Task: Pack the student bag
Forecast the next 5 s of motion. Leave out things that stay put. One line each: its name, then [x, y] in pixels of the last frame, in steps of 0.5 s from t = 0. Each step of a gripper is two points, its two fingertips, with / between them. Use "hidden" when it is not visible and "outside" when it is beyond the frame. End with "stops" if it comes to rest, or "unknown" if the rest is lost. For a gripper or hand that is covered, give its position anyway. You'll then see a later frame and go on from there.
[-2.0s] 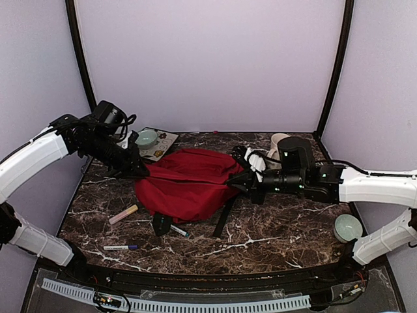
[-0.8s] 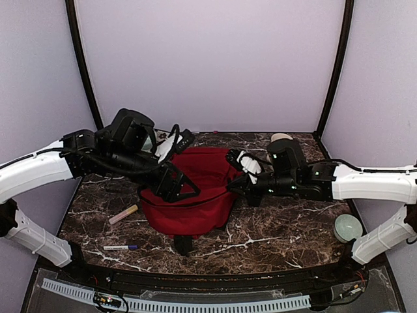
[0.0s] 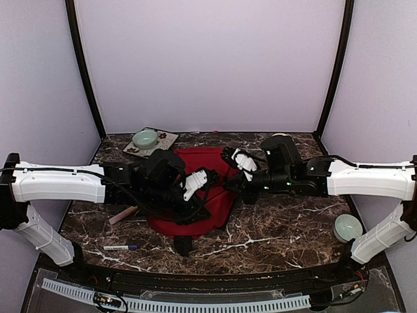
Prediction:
red backpack: [190, 192] [190, 192] [191, 189] [193, 188] [202, 186] [211, 186] [221, 190] stops
robot's left gripper: [204, 205]/[210, 216] [204, 207]/[204, 208] [200, 203]/[201, 204] [214, 184]/[214, 185] [233, 168]/[234, 168] [251, 162]/[251, 163] [261, 151]/[277, 157] [166, 112]/[189, 112] [137, 158]/[162, 159] [131, 176]/[154, 173] [125, 187]/[147, 182]
robot's right gripper: [224, 186]/[224, 186] [221, 183]/[221, 183] [227, 170]/[227, 170] [228, 156]/[228, 156] [231, 141]/[246, 132] [270, 130]/[293, 124] [295, 138]/[318, 138] [282, 150]/[309, 147] [242, 191]/[265, 171] [219, 229]/[233, 198] [202, 225]/[210, 203]

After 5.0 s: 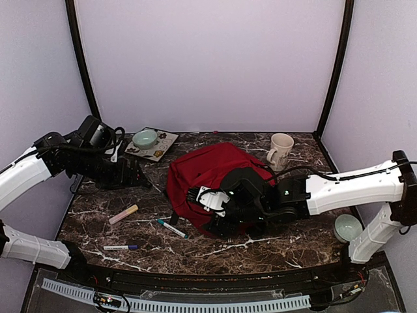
red backpack: [222, 191] [223, 191] [232, 203] [237, 210] [238, 213] [240, 217] stops
white marker with teal cap: [172, 228] [172, 228] [169, 241] [167, 246] stops
robot's left gripper: [125, 186]/[147, 181] [128, 191]/[149, 187] [134, 189]/[155, 186] [138, 187]/[159, 185] [137, 190]/[158, 187] [143, 190]/[163, 187] [167, 179]/[184, 179] [165, 191]/[184, 189] [161, 201]/[181, 196] [161, 209]/[180, 207] [156, 214]/[174, 211]
robot's right gripper: [202, 226]/[211, 202] [215, 215]/[215, 214] [248, 213]/[248, 212] [261, 219]/[261, 218] [253, 233]/[263, 211] [246, 185]/[263, 168] [238, 159]/[257, 150] [227, 175]/[244, 164] [212, 187]/[226, 180] [199, 211]/[212, 205] [221, 221]/[229, 215]

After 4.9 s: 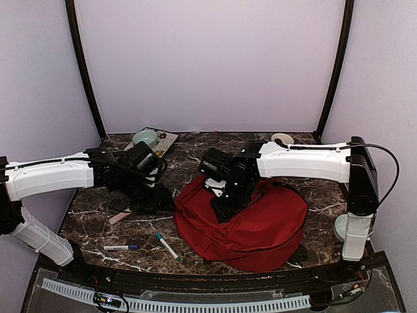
robot's left gripper: [157, 213]/[176, 210] [161, 209]/[180, 205] [182, 207]/[200, 203] [201, 217]/[217, 211] [217, 211]/[217, 211] [214, 204]/[214, 204] [211, 202]/[211, 202] [212, 200]/[212, 200] [204, 197]/[220, 202] [225, 205]/[233, 210] [229, 208]/[230, 208]
robot's right gripper: [220, 220]/[229, 214] [218, 221]/[218, 221] [221, 199]/[221, 199] [222, 204]/[222, 204] [227, 200]/[227, 200] [232, 193]/[233, 193] [231, 192]/[232, 192] [237, 187]/[237, 187] [233, 193]/[233, 193] [234, 191]/[234, 191] [248, 181]/[248, 181]

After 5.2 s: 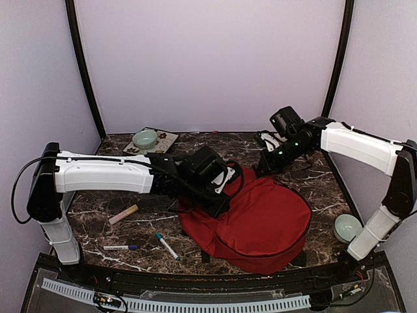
red backpack: [244, 218] [244, 218] [244, 218] [244, 218] [244, 218] [245, 216] [246, 210] [248, 205] stops
robot's left gripper: [227, 209]/[228, 209] [226, 209]/[227, 209] [228, 206]/[229, 206] [225, 187]/[236, 195] [212, 184]/[226, 195] [221, 208]/[234, 218] [225, 212]/[238, 221] [236, 215]/[246, 221] [233, 201]/[244, 206] [218, 184]/[236, 190] [184, 194]/[205, 199]
robot's right gripper: [257, 174]/[257, 174] [258, 171]/[258, 171] [263, 169]/[264, 169] [261, 157]/[276, 160] [273, 166]/[288, 172] [278, 207]/[288, 212] [266, 201]/[275, 204] [255, 171]/[263, 173] [264, 163]/[274, 165] [254, 169]/[265, 172] [256, 183]/[263, 184]

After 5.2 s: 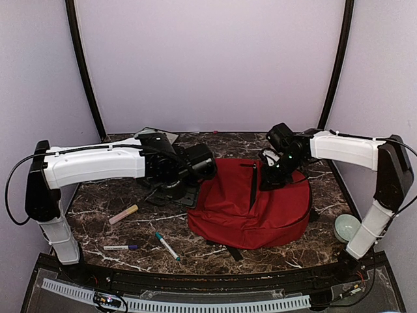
robot's left gripper: [170, 196]/[191, 201] [149, 210]/[169, 214] [147, 221]/[164, 222] [181, 199]/[196, 202] [228, 159]/[239, 166] [246, 165]/[253, 173] [247, 170]/[251, 175] [252, 177]/[252, 177] [247, 194]/[247, 194] [242, 204]/[242, 205] [241, 218]/[241, 218]
robot's right gripper: [261, 189]/[265, 189] [261, 192]/[264, 192] [261, 191]/[265, 191] [259, 186]/[264, 186] [259, 179]/[262, 179] [259, 180]/[260, 180] [259, 181]/[260, 181] [259, 181]/[260, 181] [258, 179]/[258, 179] [259, 183]/[260, 183] [262, 185]/[262, 185]

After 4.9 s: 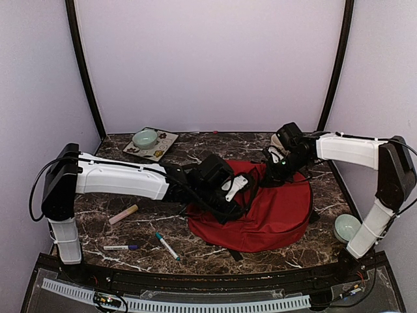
white marker with teal cap: [167, 246] [167, 246] [167, 246] [167, 246] [167, 246] [176, 233] [185, 219] [195, 206] [204, 192] [218, 175] [231, 163]
robot's left gripper: [241, 216]/[241, 216] [234, 207]/[240, 212] [173, 183]/[203, 188] [142, 231]/[169, 229] [139, 238]/[163, 229] [143, 243]/[163, 230] [154, 241]/[163, 236] [157, 229]/[158, 228] [173, 198]/[174, 196] [209, 169]/[210, 167] [221, 159]/[221, 157]
robot's right gripper: [262, 185]/[262, 185] [263, 183]/[265, 184] [270, 170]/[278, 170] [276, 168]/[285, 169] [281, 167]/[290, 168] [287, 173]/[297, 174] [288, 175]/[298, 177] [287, 172]/[297, 174] [285, 156]/[291, 155] [258, 170]/[263, 163] [244, 173]/[248, 168]

